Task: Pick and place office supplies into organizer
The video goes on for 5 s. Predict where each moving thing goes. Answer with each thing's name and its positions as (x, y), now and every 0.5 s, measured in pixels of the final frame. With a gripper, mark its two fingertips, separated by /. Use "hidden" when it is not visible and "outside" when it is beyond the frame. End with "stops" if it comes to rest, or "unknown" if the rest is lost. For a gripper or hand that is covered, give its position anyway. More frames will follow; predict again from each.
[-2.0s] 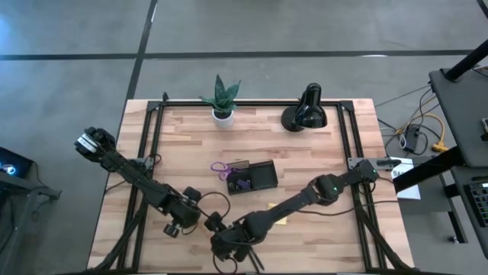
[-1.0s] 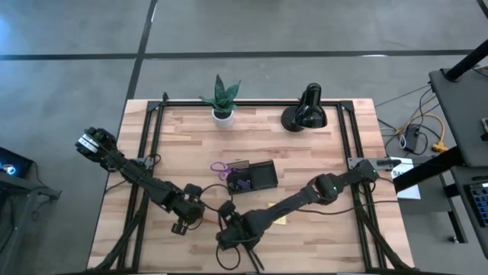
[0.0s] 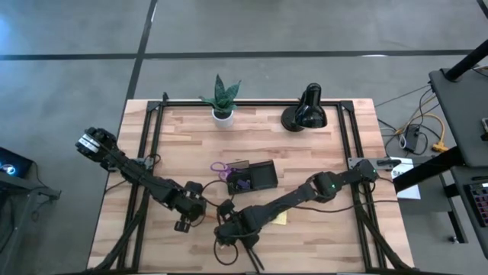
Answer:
orange pencil: (213, 218) (213, 217) (213, 217) (213, 217) (213, 216) (213, 215) (212, 215) (212, 215) (212, 215) (212, 209) (218, 187)
robot's left gripper: (199, 213)/(198, 213) (198, 212)/(197, 213) (198, 212)/(197, 213) (199, 212)/(199, 213) (200, 206)/(199, 210) (195, 200)/(193, 208) (191, 202)/(188, 210) (192, 204)/(190, 210) (191, 207)/(191, 207) (190, 200)/(190, 201) (196, 178)/(196, 178)
robot's right gripper: (232, 223)/(232, 223) (235, 219)/(235, 219) (233, 222)/(233, 222) (232, 223)/(232, 223) (230, 223)/(230, 223) (230, 224)/(230, 224) (230, 224)/(230, 223) (230, 224)/(230, 223) (230, 224)/(230, 223) (226, 213)/(226, 213) (247, 192)/(247, 192)

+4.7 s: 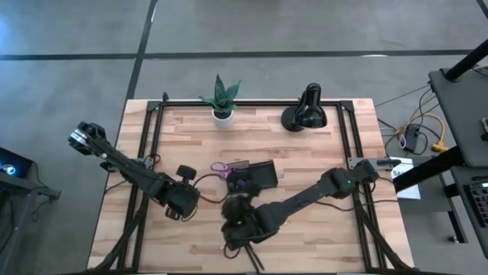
orange pencil: (213, 202) (221, 177) (223, 168) (227, 164) (231, 166) stops
robot's left gripper: (192, 193)/(192, 194) (199, 167)/(199, 167) (202, 149)/(202, 150) (209, 149)/(208, 149) (218, 153)/(218, 154) (219, 155)/(215, 159) (199, 184)/(200, 193) (196, 220)/(197, 226) (200, 234)/(201, 241) (209, 237)/(211, 243) (209, 238)/(213, 243)
robot's right gripper: (230, 198)/(230, 198) (253, 194)/(253, 194) (263, 213)/(263, 213) (279, 225)/(279, 225) (279, 222)/(279, 222) (278, 221)/(278, 221) (259, 218)/(260, 218) (248, 230)/(248, 230) (259, 233)/(259, 233) (259, 230)/(259, 230) (261, 225)/(261, 225)

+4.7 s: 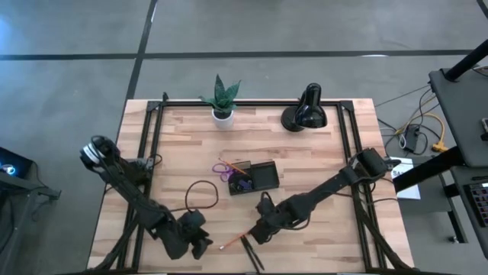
orange pencil: (237, 238) (237, 238) (237, 238) (237, 238) (236, 238) (236, 238) (236, 238) (236, 238) (233, 236) (229, 228) (220, 195)
robot's left gripper: (209, 237)/(212, 243) (209, 238)/(213, 243) (210, 235)/(214, 241) (210, 235)/(214, 240) (209, 234)/(213, 240) (211, 237)/(215, 242) (216, 240)/(218, 249) (217, 241)/(220, 250) (218, 244)/(219, 248) (219, 241)/(219, 242) (199, 205)/(199, 205)
robot's right gripper: (262, 227)/(262, 227) (262, 224)/(262, 224) (262, 222)/(262, 222) (260, 225)/(260, 225) (258, 224)/(258, 224) (257, 223)/(257, 223) (257, 223)/(257, 223) (257, 223)/(257, 223) (256, 223)/(256, 223) (256, 224)/(256, 224) (253, 202)/(253, 202)

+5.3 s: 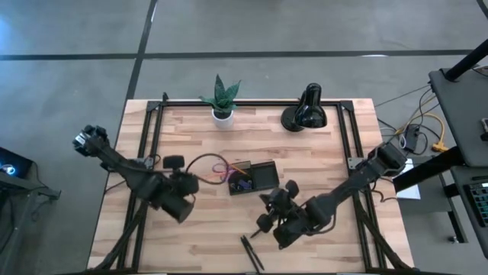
orange pencil: (215, 175) (223, 172) (231, 169) stops
robot's left gripper: (191, 181)/(191, 182) (202, 169)/(202, 169) (219, 168)/(218, 168) (222, 160)/(220, 162) (219, 163)/(217, 171) (202, 195)/(205, 205) (203, 212)/(205, 221) (196, 219)/(198, 229) (199, 217)/(201, 227) (220, 209)/(223, 218) (219, 210)/(223, 218)
robot's right gripper: (260, 196)/(260, 196) (264, 196)/(264, 196) (264, 196)/(264, 196) (264, 196)/(264, 196) (264, 196)/(264, 196) (258, 214)/(258, 214) (254, 231)/(254, 231) (272, 236)/(272, 236) (290, 243)/(290, 243) (294, 230)/(294, 230) (286, 250)/(284, 247)

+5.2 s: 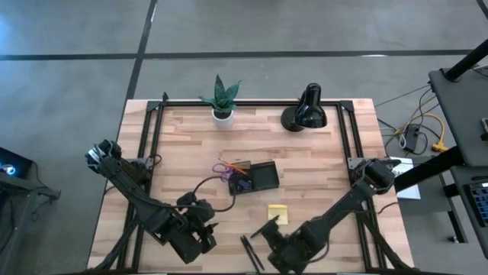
black pen: (265, 226) (265, 226) (265, 226) (265, 225) (269, 217) (271, 192) (262, 164) (254, 157) (249, 169) (244, 177) (241, 180)
robot's left gripper: (213, 215)/(218, 223) (207, 222)/(211, 230) (206, 219)/(211, 227) (207, 219)/(211, 227) (207, 217)/(211, 225) (208, 213)/(212, 221) (207, 214)/(212, 222) (207, 214)/(211, 222) (205, 213)/(209, 222) stops
robot's right gripper: (275, 253)/(271, 247) (264, 233)/(260, 226) (274, 228)/(271, 222) (275, 223)/(272, 219) (278, 220)/(277, 218) (278, 192)/(277, 191) (268, 154)/(267, 153) (258, 151)/(257, 150) (255, 161)/(252, 160) (247, 170)/(242, 167) (248, 237)/(251, 230)

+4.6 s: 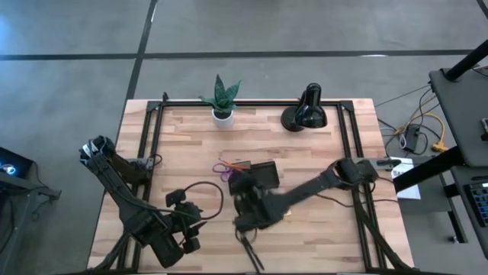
black pen: (250, 255) (250, 255) (250, 255) (252, 250) (256, 240) (252, 233) (251, 232) (250, 238) (244, 227) (236, 212) (232, 203)
black pen: (254, 252) (254, 252) (254, 252) (255, 248) (258, 239) (252, 239) stops
robot's left gripper: (203, 212)/(206, 221) (203, 212)/(206, 221) (202, 213)/(205, 223) (202, 213)/(204, 222) (201, 213)/(204, 222) (202, 214)/(205, 222) (201, 213)/(204, 222) (201, 212)/(204, 221) (201, 212)/(204, 221) (201, 212)/(203, 221) (198, 202)/(201, 212)
robot's right gripper: (247, 174)/(243, 171) (249, 241)/(252, 234) (250, 246)/(254, 241) (247, 245)/(251, 241) (254, 233)/(256, 230) (248, 224)/(248, 224) (242, 234)/(244, 230) (244, 234)/(247, 226) (243, 227)/(245, 223) (234, 215)/(234, 215) (228, 175)/(228, 175)

